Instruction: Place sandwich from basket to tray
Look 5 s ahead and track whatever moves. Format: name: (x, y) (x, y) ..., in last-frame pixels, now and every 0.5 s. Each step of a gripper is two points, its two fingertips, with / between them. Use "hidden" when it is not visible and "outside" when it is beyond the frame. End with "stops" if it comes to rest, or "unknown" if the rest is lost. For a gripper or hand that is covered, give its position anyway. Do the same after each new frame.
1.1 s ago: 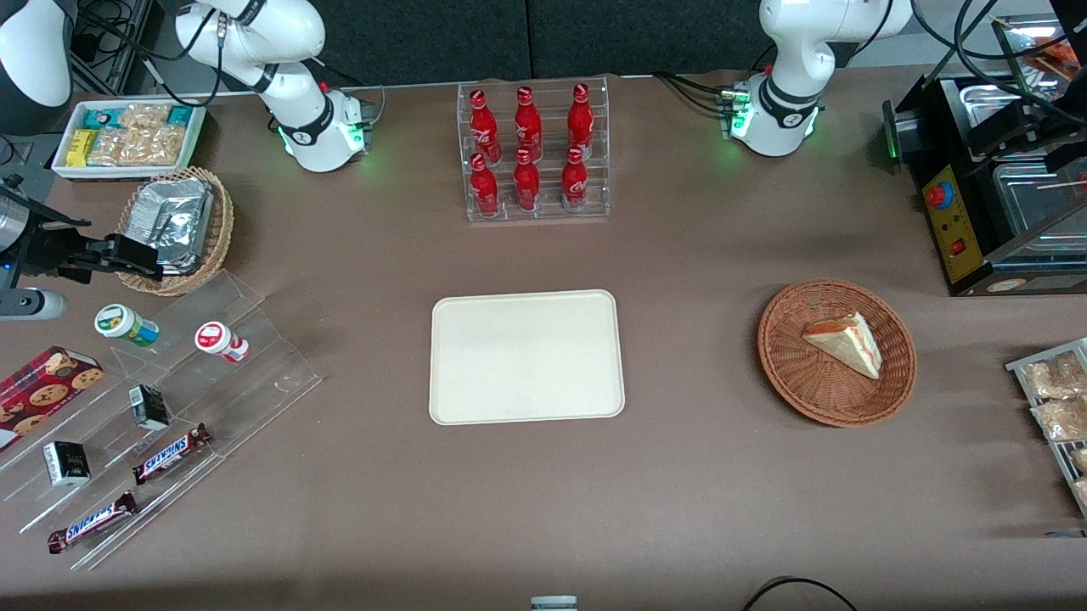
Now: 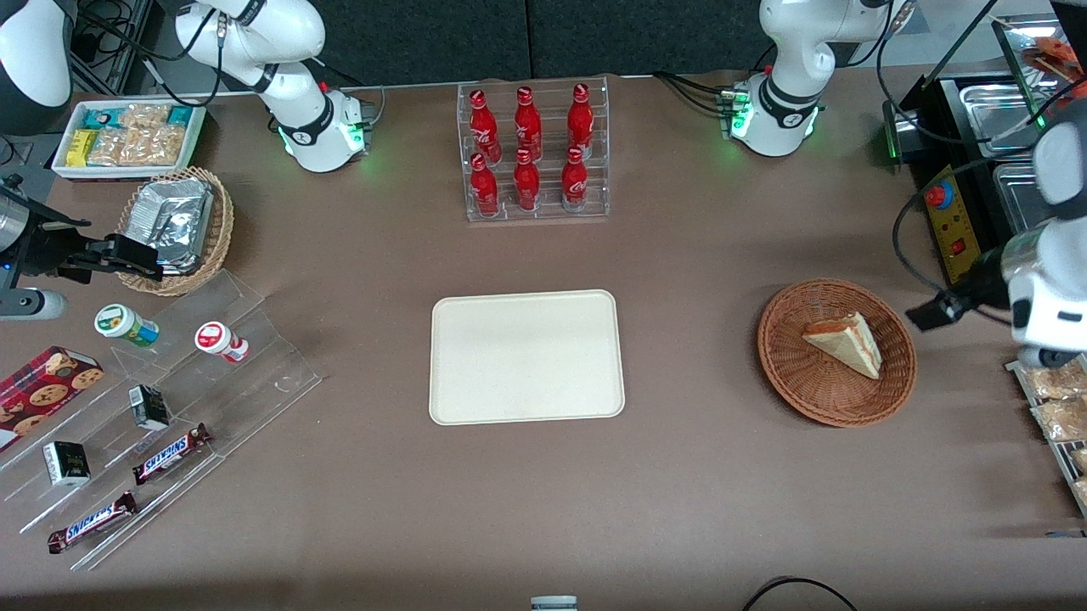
triangular sandwich: (848, 343) (848, 343) (848, 343) (848, 343) (848, 343) (848, 345) (851, 350) (854, 333) (782, 315) (663, 316) (617, 329)
gripper: (913, 316)/(961, 281) (888, 368)/(909, 322) (862, 368)/(875, 325) (854, 357)/(866, 315) (846, 353)/(858, 312) (843, 353)/(852, 320) (848, 346)/(850, 337) (854, 323)/(858, 316) (782, 297)/(789, 292) (651, 287)/(659, 284) (575, 315)/(584, 313)

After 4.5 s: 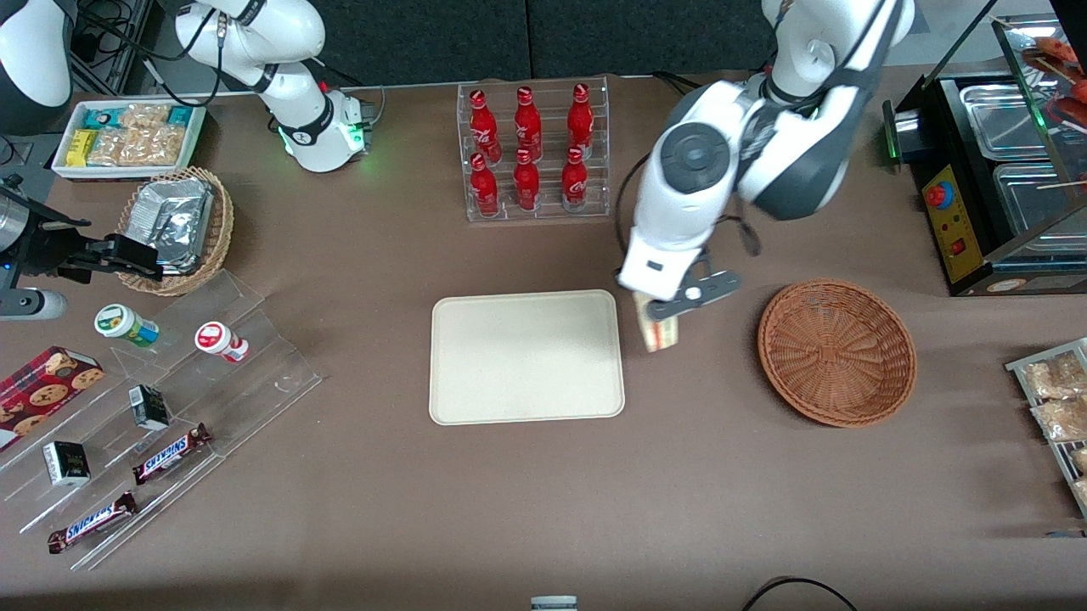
triangular sandwich: (656, 317) (613, 330) (571, 343) (545, 351) stops
gripper: (643, 290)/(651, 286) (571, 318)/(580, 316) (543, 331)/(551, 329) (540, 334)/(551, 333) (526, 342)/(562, 335) (544, 317)/(596, 300) (633, 307)/(689, 277) (777, 275)/(842, 247) (897, 197)/(965, 174) (914, 141)/(983, 126) (924, 138)/(998, 136)

